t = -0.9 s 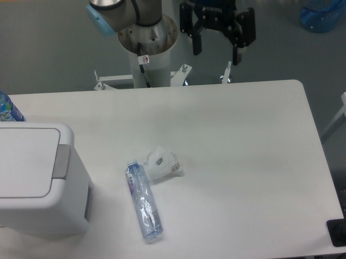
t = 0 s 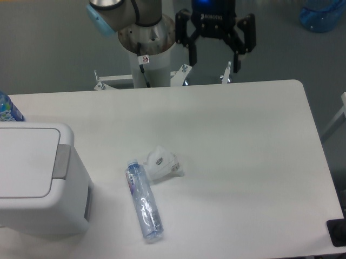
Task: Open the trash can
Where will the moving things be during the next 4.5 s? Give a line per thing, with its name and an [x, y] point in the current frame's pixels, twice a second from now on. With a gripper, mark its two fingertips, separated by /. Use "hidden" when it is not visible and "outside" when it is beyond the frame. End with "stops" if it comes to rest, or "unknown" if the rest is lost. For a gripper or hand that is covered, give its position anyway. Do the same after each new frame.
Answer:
gripper: [237, 68]/[197, 61] [208, 107]/[162, 106] [141, 150]/[98, 145] [114, 167]/[68, 165] [108, 172]/[63, 170] [107, 173]/[63, 170] [108, 173]/[64, 170] [108, 173]/[65, 170] [107, 172]/[62, 169] [176, 155]/[131, 160]

